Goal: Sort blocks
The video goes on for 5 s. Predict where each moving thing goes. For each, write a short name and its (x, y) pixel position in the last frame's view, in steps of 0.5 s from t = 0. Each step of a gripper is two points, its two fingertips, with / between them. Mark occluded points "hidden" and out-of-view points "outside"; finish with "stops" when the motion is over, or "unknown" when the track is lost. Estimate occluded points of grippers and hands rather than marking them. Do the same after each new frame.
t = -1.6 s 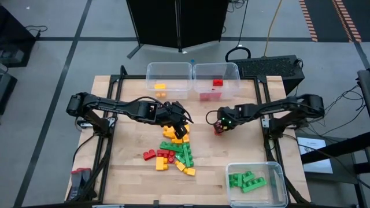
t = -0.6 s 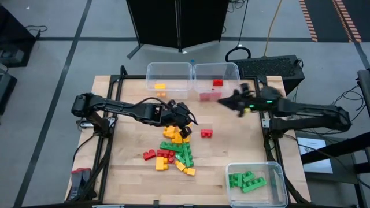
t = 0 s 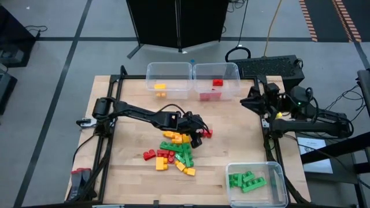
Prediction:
red block: (206, 133) (207, 134) (207, 135) (212, 125) (218, 116) (215, 104) (213, 93) (211, 86) stops
robot's left gripper: (202, 129)/(204, 135) (204, 127)/(206, 137) (205, 128)/(206, 138) (208, 133)/(209, 134) (216, 117)/(216, 117) (208, 80)/(208, 80) (207, 83)/(208, 84) (202, 86)/(204, 93) (181, 109)/(181, 116) (175, 115)/(175, 121) (172, 118)/(173, 124)
robot's right gripper: (243, 103)/(241, 101) (245, 106)/(241, 102) (244, 107)/(241, 103) (244, 106)/(241, 102) (247, 106)/(244, 102) (255, 105)/(251, 101) (255, 105)/(251, 101) (254, 106)/(250, 101) (254, 107)/(250, 102) (252, 102)/(249, 98) (252, 101)/(249, 97)

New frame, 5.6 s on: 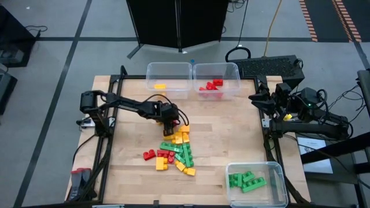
red block: (172, 122) (182, 116) (196, 70) (200, 73) (202, 74) (203, 82) (204, 89) stops
robot's left gripper: (172, 121)/(173, 127) (182, 114)/(183, 118) (195, 69)/(198, 72) (200, 68)/(203, 71) (201, 73)/(204, 76) (204, 67)/(210, 73) (186, 93)/(188, 102) (162, 109)/(165, 118) (157, 106)/(162, 113) (157, 107)/(162, 113) (158, 111)/(160, 114)

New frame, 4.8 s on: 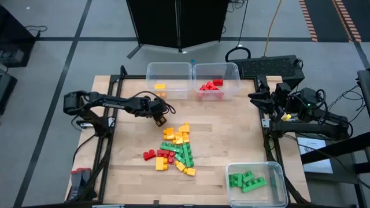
robot's left gripper: (158, 110)/(161, 114) (160, 110)/(162, 112) (174, 107)/(176, 109) (165, 74)/(168, 76) (162, 76)/(165, 78) (164, 76)/(169, 81) (169, 75)/(173, 83) (150, 103)/(155, 110) (156, 115)/(160, 121) (158, 120)/(162, 126) (165, 119)/(167, 122)

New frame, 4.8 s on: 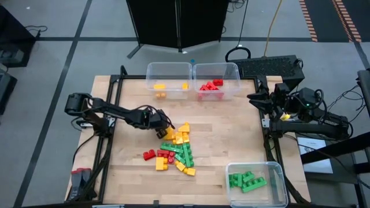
yellow block: hidden (177, 107) (174, 69) (176, 72) hidden hidden (173, 90) stops
stepped yellow block: (184, 128) (184, 128) (184, 128) (184, 128) (184, 128) (184, 128) (184, 128) hidden hidden hidden (193, 130)
narrow yellow block: (186, 138) (186, 138) (186, 138) (186, 138) (186, 138) (186, 138) (186, 138) hidden (187, 138) (202, 142) (202, 142)
robot's left gripper: (161, 121)/(163, 123) (174, 105)/(176, 108) (173, 68)/(176, 70) (174, 75)/(176, 77) (174, 76)/(179, 80) (186, 69)/(190, 77) (193, 103)/(195, 112) (189, 119)/(190, 128) (184, 122)/(185, 130) (186, 125)/(186, 132) (190, 125)/(190, 128)
robot's right gripper: (250, 100)/(247, 96) (248, 101)/(246, 97) (248, 101)/(246, 97) (248, 101)/(246, 97) (248, 101)/(246, 97) (248, 101)/(246, 97) (247, 103)/(245, 98) (245, 107)/(243, 104) stops

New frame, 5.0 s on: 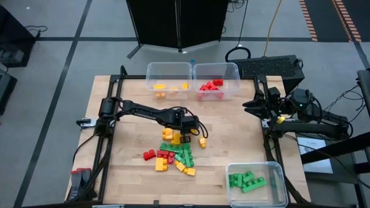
stepped yellow block: (193, 130) (196, 128) (196, 128) (197, 128) (198, 129) (199, 128) (197, 96) (180, 67) (175, 78) hidden (173, 82)
robot's left gripper: (190, 125)/(190, 128) (197, 111)/(198, 114) (195, 115)/(197, 125) (197, 119)/(198, 130) (194, 124)/(194, 134) (196, 123)/(196, 127) (195, 94)/(196, 98) (176, 68)/(178, 71) (175, 74)/(180, 80) (188, 74)/(192, 84) (207, 113)/(203, 123)

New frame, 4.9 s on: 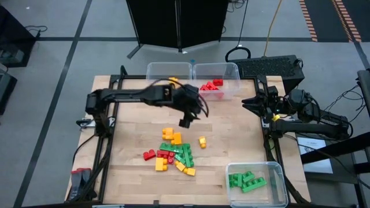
robot's left gripper: (203, 107)/(200, 117) (211, 137)/(205, 145) (210, 138)/(205, 145) (206, 133)/(202, 141) (204, 135)/(203, 138) (211, 125)/(211, 128) (209, 78)/(210, 82) (172, 43)/(175, 46) (174, 67)/(176, 70) (175, 76)/(176, 79) (174, 79)/(176, 83)

